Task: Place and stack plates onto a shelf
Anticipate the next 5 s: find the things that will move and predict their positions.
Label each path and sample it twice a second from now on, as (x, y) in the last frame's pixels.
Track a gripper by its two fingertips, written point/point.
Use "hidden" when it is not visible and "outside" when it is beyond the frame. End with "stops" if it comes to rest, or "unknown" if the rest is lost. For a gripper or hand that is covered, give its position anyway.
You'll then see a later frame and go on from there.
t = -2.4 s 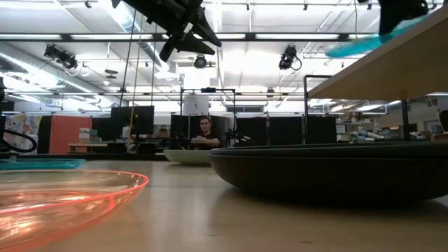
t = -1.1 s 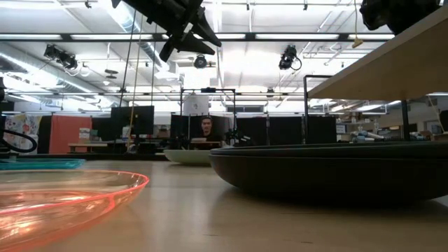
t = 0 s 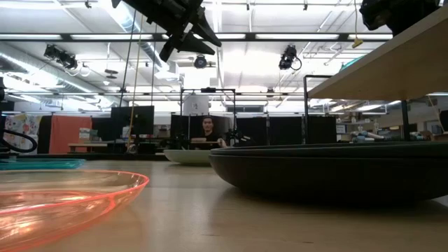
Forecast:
pale green plate: (200, 157) (200, 157) (200, 157) (200, 157) (200, 157) (200, 157) (200, 157) (200, 157) (199, 157) (201, 154) (210, 138)
robot's left gripper: (215, 52)/(221, 44) (215, 52)/(221, 45) (211, 59)/(217, 52) (185, 89)/(191, 86) (182, 116)/(188, 112) (178, 145)/(184, 143) (172, 146)/(179, 146) (167, 153)/(174, 152) (166, 157)/(172, 156) (173, 155)/(174, 154) (183, 134)/(184, 134)

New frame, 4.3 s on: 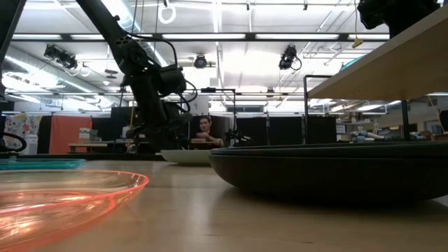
pale green plate: (197, 157) (206, 149) (216, 108) (228, 71) (234, 60) (235, 59) (237, 62) (238, 63) (239, 59) (253, 57) (277, 45)
robot's left gripper: (170, 156)/(172, 156) (177, 147)/(178, 147) (190, 108)/(191, 108) (201, 74)/(202, 74) (206, 70)/(207, 70) (207, 70)/(207, 70) (207, 70)/(208, 69) (208, 68)/(209, 67) (211, 66)/(216, 60) stops
robot's right gripper: (395, 61)/(402, 69) (401, 58)/(408, 67) (370, 42)/(378, 52) outside/(304, 9) (268, 24)/(277, 34) (263, 46)/(272, 52) (265, 53)/(267, 54) (267, 55)/(268, 56) (267, 56)/(268, 57) (280, 53)/(280, 54) (302, 42)/(303, 42)

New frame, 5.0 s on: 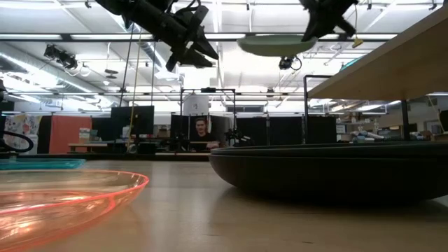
pale green plate: (277, 45) (309, 13) (331, 0) hidden hidden hidden hidden hidden hidden hidden hidden
robot's left gripper: (212, 65)/(218, 58) (212, 65)/(218, 58) (212, 65)/(218, 58) (212, 65)/(218, 58) (212, 65)/(218, 58) (212, 65)/(218, 58) (212, 65)/(218, 58) (212, 65)/(218, 58) (212, 65)/(218, 58) (212, 66)/(218, 59) (207, 76)/(213, 69)
robot's right gripper: (302, 42)/(303, 42) (325, 18)/(326, 19) outside outside outside outside outside outside outside outside outside

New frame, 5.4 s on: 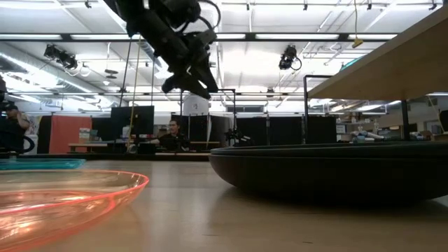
black plate: (338, 170) (338, 170) (338, 170) (338, 170) (338, 170) (338, 170) (326, 157) (319, 108) (295, 71) (266, 39) (243, 15)
black plate: (337, 178) (337, 178) (337, 178) (337, 178) (337, 178) (337, 178) (324, 165) (321, 173) stops
robot's left gripper: (210, 98)/(217, 91) (216, 104)/(224, 94) (224, 105)/(232, 94) (249, 127)/(258, 117) (260, 149)/(270, 142) (260, 155)/(267, 149) (262, 153)/(263, 152) (266, 130)/(267, 130) (254, 102)/(255, 101) (237, 67)/(238, 65) (230, 47)/(231, 46)
robot's right gripper: outside outside outside outside outside outside outside outside outside outside/(436, 1) outside/(353, 19)

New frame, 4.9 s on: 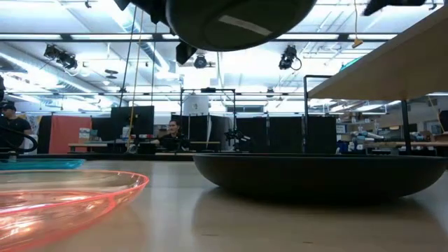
black plate: (242, 14) (250, 21) (252, 27) (254, 28) (259, 30) (266, 26) (281, 10) hidden hidden hidden hidden
robot's left gripper: (231, 46)/(231, 45) (230, 52)/(230, 51) (229, 55)/(230, 55) (230, 54)/(231, 53) (230, 54)/(231, 52) (230, 54)/(234, 47) (228, 43)/(234, 33) (218, 43)/(223, 33) (211, 53)/(216, 44) stops
robot's right gripper: outside/(367, 17) outside/(316, 19) (281, 26)/(294, 43) (282, 42)/(287, 50) (285, 48)/(286, 49) (288, 46)/(289, 48) (298, 38)/(299, 39) outside outside outside outside

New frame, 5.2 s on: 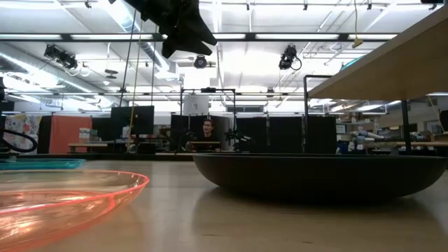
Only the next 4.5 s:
robot's left gripper: (211, 53)/(216, 44) (211, 53)/(216, 44) (211, 54)/(216, 44) (211, 53)/(216, 44) (211, 54)/(216, 45) (197, 69)/(202, 61) (144, 94)/(145, 90) (91, 125)/(87, 124) (79, 141)/(75, 142) (81, 144)/(79, 143)
robot's right gripper: outside outside outside outside outside outside/(344, 13) (266, 24)/(269, 37) (237, 60)/(241, 71) (234, 64)/(238, 76) (234, 64)/(238, 75)

